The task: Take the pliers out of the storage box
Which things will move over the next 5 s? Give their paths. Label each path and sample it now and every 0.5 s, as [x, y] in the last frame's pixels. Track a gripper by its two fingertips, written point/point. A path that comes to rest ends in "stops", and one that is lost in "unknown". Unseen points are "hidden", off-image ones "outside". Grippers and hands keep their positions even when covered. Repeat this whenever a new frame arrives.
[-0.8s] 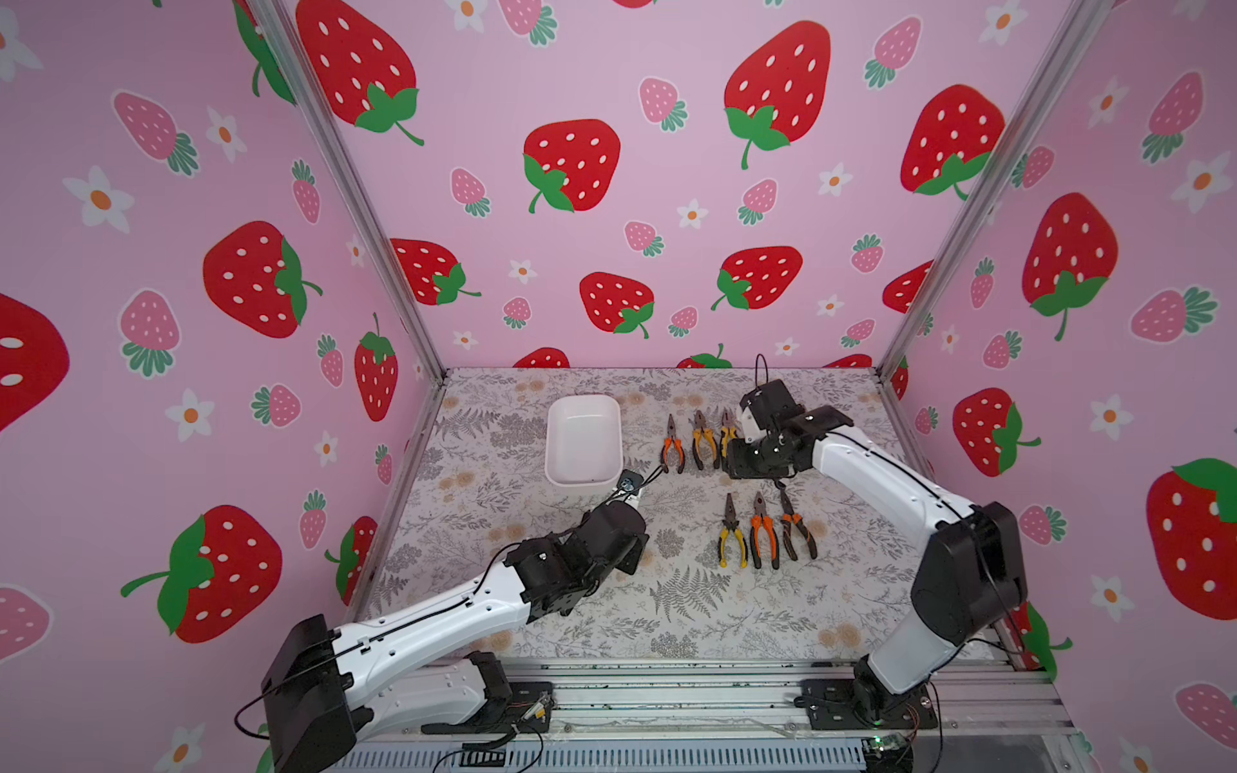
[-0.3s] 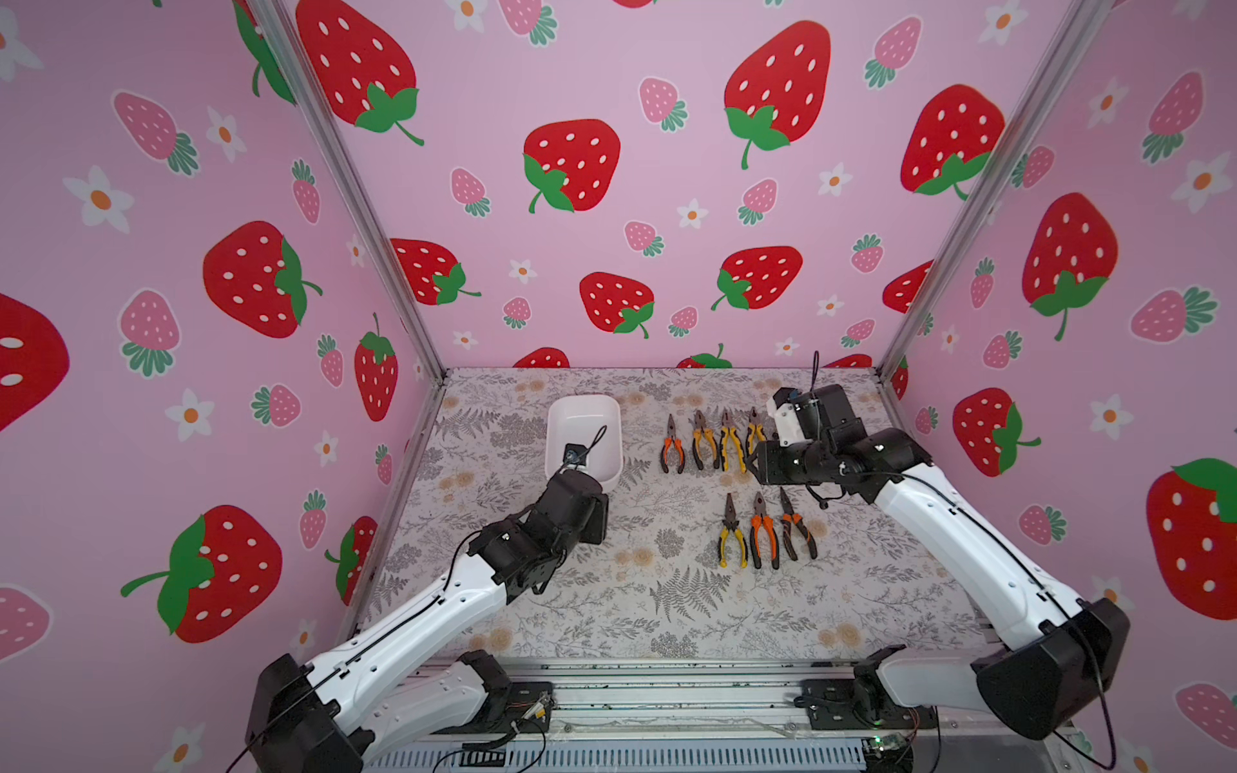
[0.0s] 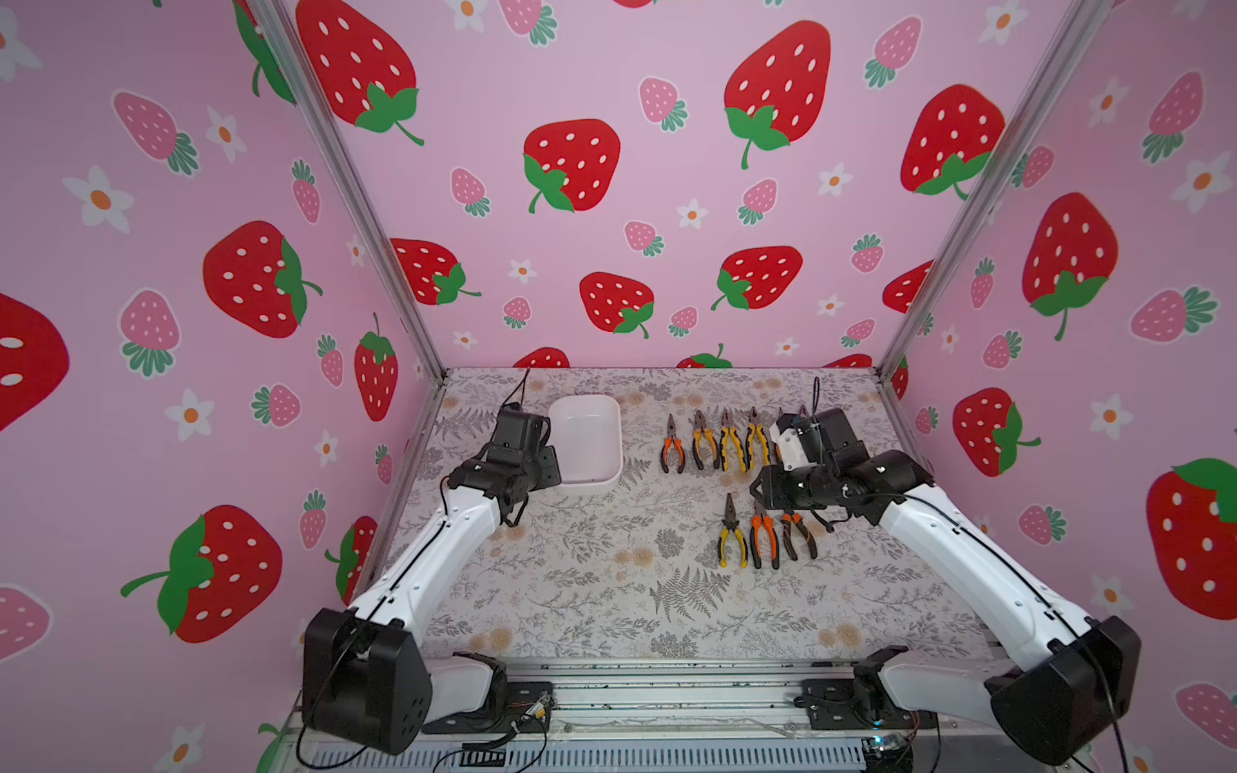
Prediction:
white storage box: [584, 443] [584, 443] [584, 443] [585, 453] [596, 469] [604, 483] stops
robot's left gripper: [524, 471]/[553, 465] [538, 445]/[561, 441] [543, 444]/[558, 443] [549, 456]/[552, 455] [563, 474]/[566, 474] [568, 487]/[571, 487] [567, 488]/[577, 487] [544, 475]/[590, 471] [489, 441]/[533, 419] [469, 463]/[513, 449] [479, 491]/[522, 481]
robot's right gripper: [753, 492]/[771, 493] [751, 504]/[769, 505] [748, 507]/[765, 507] [746, 506]/[763, 507] [747, 511]/[764, 512] [747, 512]/[764, 513] [747, 512]/[764, 513] [748, 498]/[767, 498] [792, 449]/[839, 462] [821, 463]/[869, 474] [804, 480]/[848, 483]

